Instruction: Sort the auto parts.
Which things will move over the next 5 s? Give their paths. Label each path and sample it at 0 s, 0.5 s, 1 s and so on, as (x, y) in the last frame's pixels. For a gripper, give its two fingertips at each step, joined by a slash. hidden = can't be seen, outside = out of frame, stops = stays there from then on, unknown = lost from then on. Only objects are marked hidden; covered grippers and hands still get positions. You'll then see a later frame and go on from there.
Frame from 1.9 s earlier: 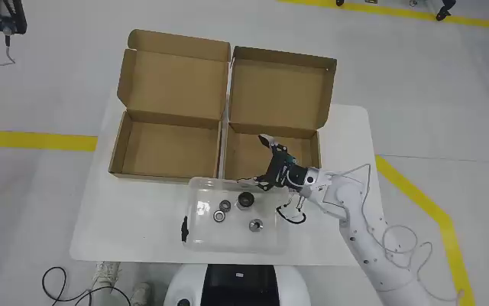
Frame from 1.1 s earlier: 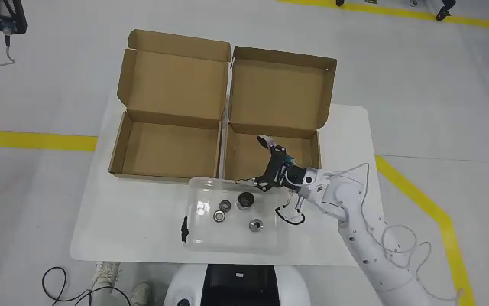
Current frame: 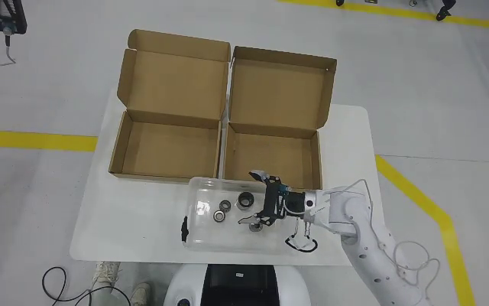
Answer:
large dark metal sleeve: (245, 201) (245, 201) (245, 201) (245, 201) (245, 201) (244, 201) (243, 199) (240, 190) (236, 180) (241, 150) (260, 99)
robot's right gripper: (240, 226)/(250, 172) (239, 229)/(248, 174) (246, 246)/(253, 193) (244, 241)/(253, 194) (242, 230)/(253, 190) (236, 234)/(244, 191) (233, 230)/(240, 190) (233, 215)/(236, 201) (226, 206)/(229, 189) (231, 163)/(236, 142) (258, 112)/(267, 83)

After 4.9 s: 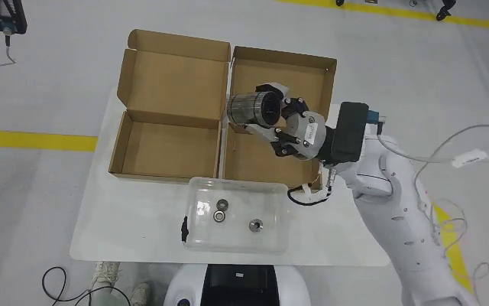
large dark metal sleeve: (254, 109) (277, 72) (269, 104) (260, 135) (253, 153) stops
robot's right gripper: (246, 126)/(254, 99) (269, 93)/(280, 59) (236, 136)/(244, 109) (241, 160)/(247, 143) (245, 163)/(252, 150) (243, 153)/(251, 143) (241, 153)/(249, 144) (238, 156)/(252, 141) (233, 151)/(255, 124) (234, 178)/(253, 142) (243, 223)/(254, 181)

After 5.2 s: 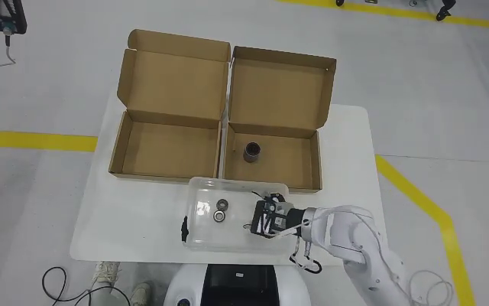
small silver metal cylinder: hidden hidden hidden hidden hidden (239, 198) (242, 144) (245, 125) (246, 135) (241, 150) (245, 145)
robot's right gripper: (245, 232)/(254, 191) (246, 242)/(254, 204) (252, 245)/(261, 210) (252, 242)/(260, 211) (253, 229)/(254, 223) (238, 214)/(240, 208) (237, 151)/(240, 143) (238, 133)/(241, 125) (247, 150)/(249, 139) (240, 169)/(241, 156) (229, 143)/(232, 134)

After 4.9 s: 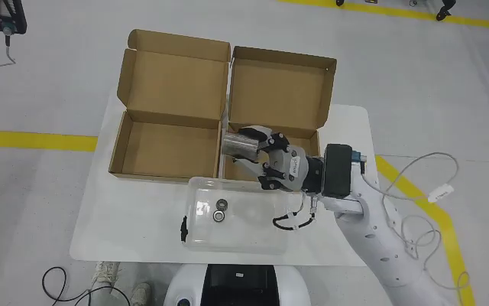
small silver metal cylinder: (240, 146) (259, 143) (277, 149) (275, 157) stops
robot's right gripper: (235, 157)/(238, 145) (250, 139)/(253, 133) (272, 151)/(276, 147) (268, 163)/(272, 159) (265, 162)/(272, 155) (256, 159)/(277, 137) (233, 179)/(250, 143) (222, 229)/(226, 197) (213, 233)/(219, 201) (213, 234)/(219, 198) (215, 235)/(222, 197)

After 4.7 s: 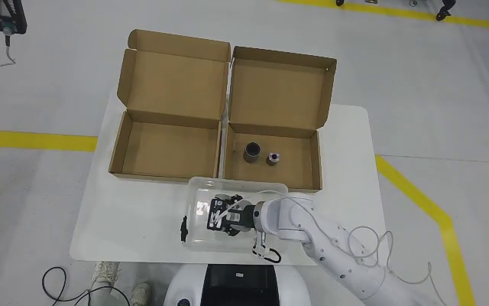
robot's right gripper: (213, 234)/(219, 198) (216, 229)/(224, 199) (214, 220)/(223, 198) (215, 217)/(222, 200) (216, 209)/(218, 206) (222, 213)/(223, 210) (215, 228)/(220, 211) (216, 231)/(222, 212) (211, 232)/(217, 210) (213, 220)/(214, 216) (221, 217)/(222, 214)

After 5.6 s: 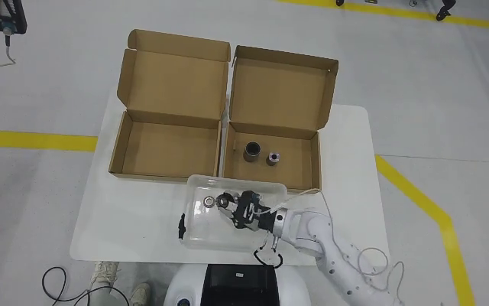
steel roller bearing: (222, 201) (227, 177) (236, 140) (251, 113) (258, 101) (233, 135) (239, 146) (253, 151) hidden hidden hidden
robot's right gripper: (218, 207)/(220, 203) (225, 185)/(226, 180) (231, 150)/(233, 144) (248, 121)/(250, 113) (259, 111)/(262, 102) (226, 145)/(228, 139) (234, 159)/(236, 155) (255, 158)/(257, 155) (224, 154)/(226, 150) (200, 153)/(201, 150) (187, 155)/(189, 152)

